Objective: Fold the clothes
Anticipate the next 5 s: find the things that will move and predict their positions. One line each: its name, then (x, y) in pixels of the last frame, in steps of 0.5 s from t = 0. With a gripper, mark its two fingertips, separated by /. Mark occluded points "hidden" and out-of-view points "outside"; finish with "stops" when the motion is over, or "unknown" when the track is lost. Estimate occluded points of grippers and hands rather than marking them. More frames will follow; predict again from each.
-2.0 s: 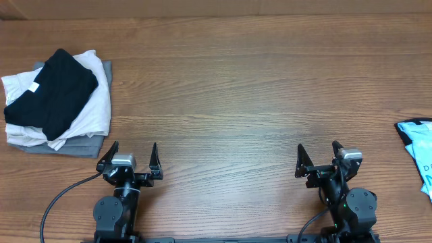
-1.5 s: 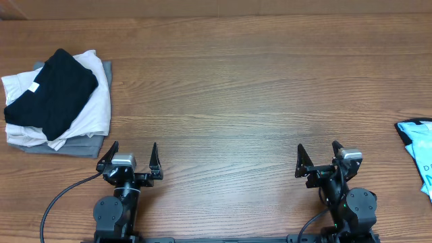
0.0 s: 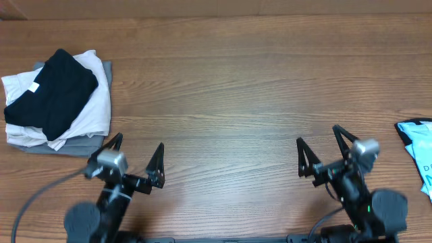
light blue printed t-shirt: (424, 150) (424, 150) (424, 150) (424, 150) (424, 150) (424, 149) (389, 152) (326, 166) (314, 169) stops
robot's left gripper: (122, 134)/(160, 142) (126, 105)/(163, 103) (134, 118)/(169, 113) (134, 114)/(169, 110) (134, 114)/(169, 109) (134, 114)/(169, 110) (134, 117)/(169, 112) (134, 118)/(168, 113) (131, 114)/(166, 110) (146, 110)/(181, 109) (148, 111)/(183, 110)
robot's right gripper: (298, 137)/(333, 126) (303, 98)/(336, 105) (378, 80)/(400, 106) (406, 107)/(420, 132) (404, 136)/(411, 146) (419, 119)/(419, 119) (345, 90)/(345, 90) (221, 118)/(225, 117) (240, 101)/(261, 101) (310, 89)/(329, 101) (316, 100)/(318, 101)

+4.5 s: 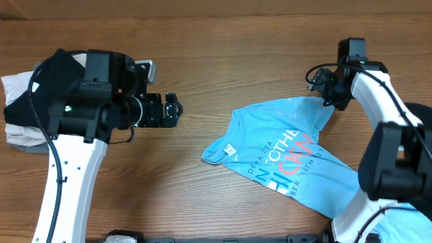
light blue printed t-shirt: (314, 169) (314, 169) (311, 166) (306, 166) (302, 165) (302, 165) (302, 165) (281, 159) (243, 147) (224, 142) (217, 139)
robot's left gripper: (146, 110)/(181, 109) (148, 111)/(183, 110) (147, 108)/(182, 108) (146, 110)/(181, 110) (151, 105)/(185, 107) (186, 108)/(209, 111) (197, 118)/(208, 118) (185, 117)/(185, 117) (127, 82)/(127, 82) (100, 80)/(100, 80) (93, 80)/(93, 80)
robot's right gripper: (310, 89)/(329, 101) (316, 100)/(318, 101) (284, 80)/(284, 80) (201, 81)/(202, 81) (244, 76)/(256, 78) (279, 78)/(294, 81) (282, 86)/(297, 89) (294, 90)/(313, 95) (325, 93)/(346, 106) (311, 130)/(333, 142) (305, 145)/(321, 156)

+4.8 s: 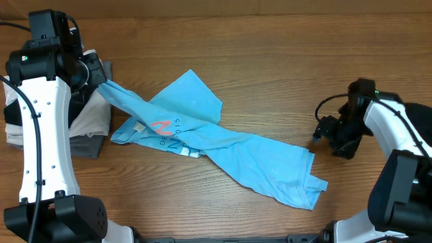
light blue printed t-shirt: (217, 139) (217, 139) (219, 117) (205, 94) (197, 100) (192, 114) (186, 127) (186, 127) (186, 127) (192, 130) (193, 131)
robot's left gripper: (93, 80)/(93, 80) (93, 80)/(93, 80) (90, 77)/(90, 77) (70, 46)/(70, 46) (69, 69)/(69, 69) (79, 82)/(79, 82) (79, 82)/(79, 82) (80, 83)/(80, 83) (84, 82)/(84, 82) (90, 84)/(90, 84) (87, 85)/(88, 85)
robot's right gripper: (311, 141)/(331, 153) (303, 151)/(307, 154) (339, 98)/(339, 98) (370, 64)/(370, 64) (372, 95)/(374, 97) (356, 106)/(371, 118) (291, 138)/(304, 144) (279, 143)/(290, 147) (277, 139)/(287, 142) (282, 177)/(287, 179) (288, 165)/(299, 171)

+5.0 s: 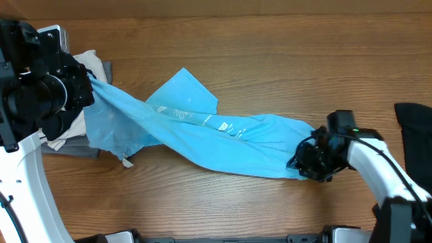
light blue printed t-shirt: (193, 131) (193, 130) (194, 131) (206, 137) (217, 139) (219, 139) (222, 140) stops
robot's left gripper: (87, 85)/(88, 85) (86, 85)/(88, 84) (86, 85)/(88, 84) (85, 84)/(88, 83) (85, 84)/(89, 83) (82, 86)/(92, 84) (89, 92)/(102, 89) (97, 96)/(111, 93) (104, 107)/(117, 104) (108, 111)/(121, 108) (127, 140)/(142, 135)
robot's right gripper: (288, 165)/(299, 171) (295, 157)/(310, 167) (282, 156)/(298, 163) (292, 161)/(310, 171) (302, 158)/(330, 175) (286, 147)/(310, 156) (312, 149)/(340, 168) (326, 104)/(357, 122) (308, 145)/(332, 160) (306, 148)/(326, 160) (304, 148)/(327, 161)

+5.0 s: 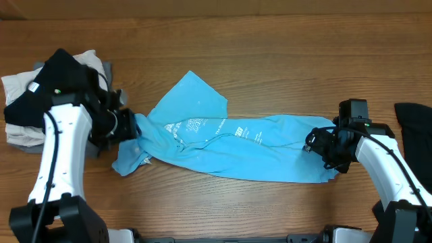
light blue printed t-shirt: (225, 140) (225, 140) (218, 135) (210, 129) (202, 126) (193, 128) (192, 128) (192, 126) (194, 122) (193, 135) (193, 135)
robot's left gripper: (127, 140)/(142, 135) (131, 149)/(144, 145) (112, 137)/(134, 130) (132, 139)/(132, 139) (80, 78)/(80, 78) (73, 85)/(73, 85) (74, 87)/(74, 87) stops
robot's right gripper: (304, 148)/(327, 161) (304, 148)/(328, 162) (303, 150)/(328, 164) (303, 150)/(328, 164) (305, 138)/(329, 153) (292, 143)/(311, 154) (260, 158)/(273, 158) (284, 137)/(284, 137) (319, 150)/(322, 151) (300, 140)/(321, 149) (272, 160)/(287, 162)

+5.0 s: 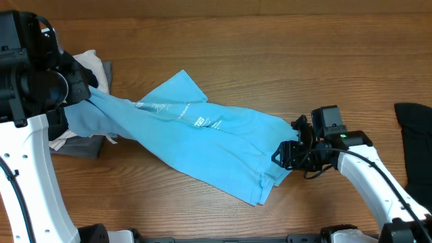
light blue printed t-shirt: (193, 135) (193, 135) (193, 135) (195, 126) (210, 106) (216, 100) (208, 131) (224, 113) (204, 112) (199, 116) (214, 81)
robot's left gripper: (73, 89)/(74, 89) (74, 90)/(75, 90) (74, 92)/(75, 91) (74, 91)/(75, 91) (68, 78)/(69, 78) (20, 69)/(21, 69) (2, 70)/(2, 69) (65, 20)/(65, 20) (12, 30)/(12, 30) (10, 50)/(10, 50) outside
robot's right gripper: (272, 160)/(287, 162) (258, 166)/(269, 166) (261, 159)/(264, 158) (283, 140)/(283, 140) (349, 90)/(349, 91) (431, 66)/(431, 67) outside (408, 24)/(408, 24) outside outside outside

